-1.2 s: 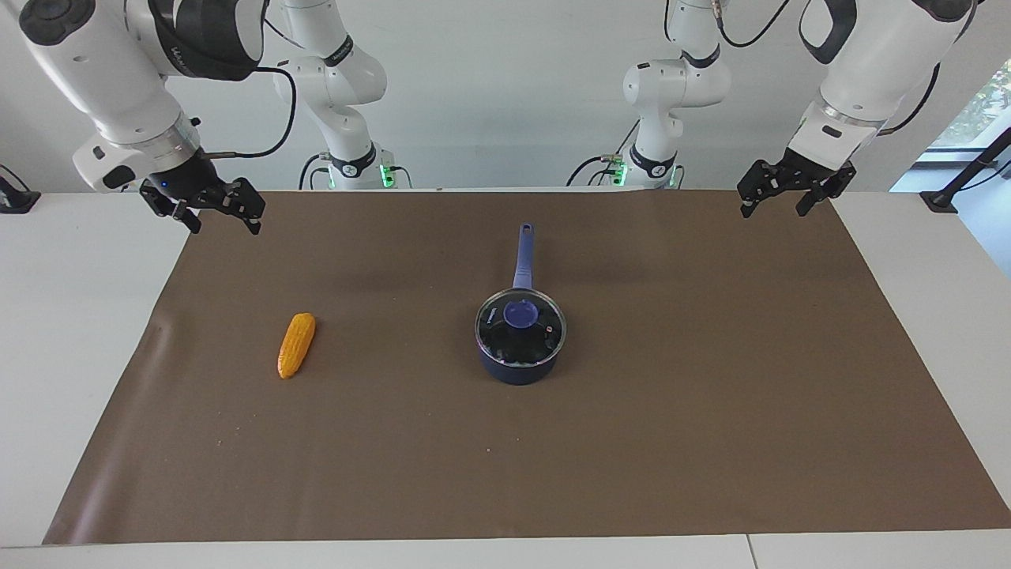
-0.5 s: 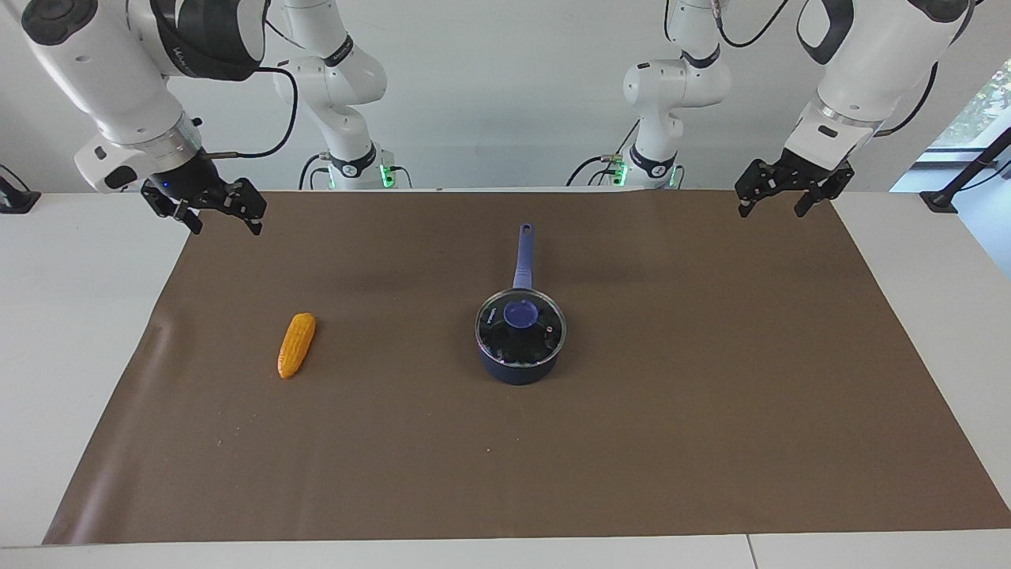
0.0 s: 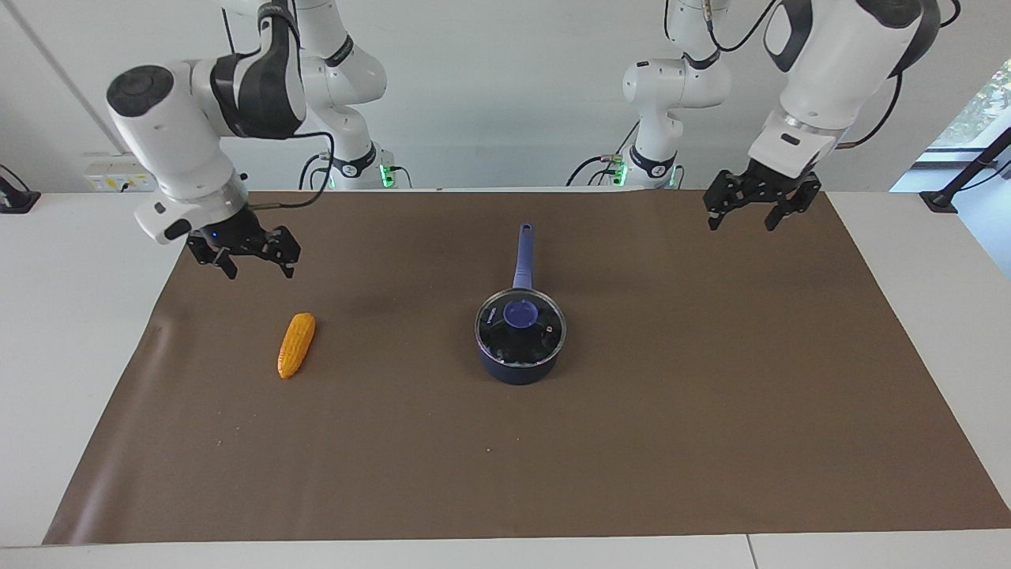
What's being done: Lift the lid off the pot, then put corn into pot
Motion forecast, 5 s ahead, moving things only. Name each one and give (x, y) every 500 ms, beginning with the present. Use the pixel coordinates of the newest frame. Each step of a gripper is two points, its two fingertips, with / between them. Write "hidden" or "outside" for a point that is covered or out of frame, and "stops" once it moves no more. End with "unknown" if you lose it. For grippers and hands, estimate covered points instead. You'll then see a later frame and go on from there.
yellow corn cob: (295, 345) (295, 345) (295, 345) (300, 343) (303, 336) (305, 328) (311, 329) (324, 326) (401, 324) (513, 331) (525, 340)
glass lid with blue knob: (520, 326) (520, 326) (520, 326) (520, 326) (520, 326) (520, 326) (520, 326) (541, 312) (641, 291) (767, 303) (769, 321)
robot's left gripper: (656, 247)/(708, 247) (518, 304)/(567, 303) (499, 311)/(548, 312) (501, 318)/(549, 318) (503, 321)/(550, 321) (504, 322)/(544, 322) (505, 322)/(538, 323) (509, 301)/(544, 301) (662, 272)/(699, 270) (786, 301)/(818, 300) (762, 318)/(792, 318)
robot's right gripper: (255, 300)/(305, 300) (274, 329)/(320, 329) (276, 336)/(319, 337) (293, 337)/(311, 337) (296, 321)/(316, 320) (299, 315)/(320, 314) (301, 316)/(321, 314) (308, 315)/(328, 314) (414, 305)/(435, 305) (522, 325)/(542, 326) (511, 329)/(535, 331)

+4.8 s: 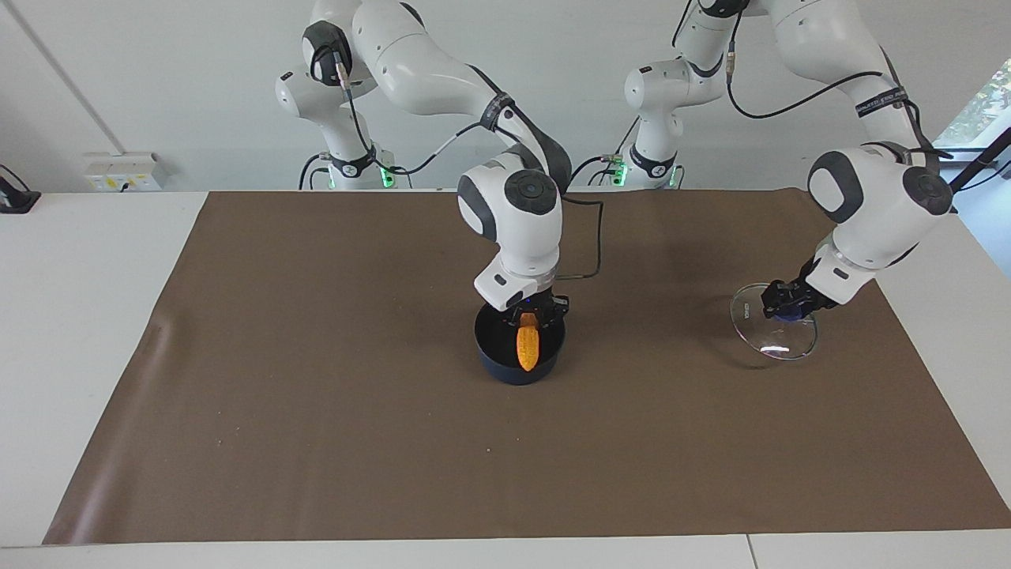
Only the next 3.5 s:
glass lid with blue knob: (774, 321) (762, 322) (756, 329) stops
robot's left gripper: (772, 316)/(802, 316) (759, 319)/(788, 318) (751, 326)/(780, 327) (752, 325)/(783, 328) (762, 317)/(807, 321) (785, 254)/(835, 253) (766, 222)/(815, 221) (751, 221)/(802, 221)
robot's right gripper: (517, 332)/(536, 333) (484, 331)/(528, 337) (336, 300)/(390, 306) (204, 227)/(262, 227) (210, 227)/(266, 227) (175, 222)/(230, 225) stops

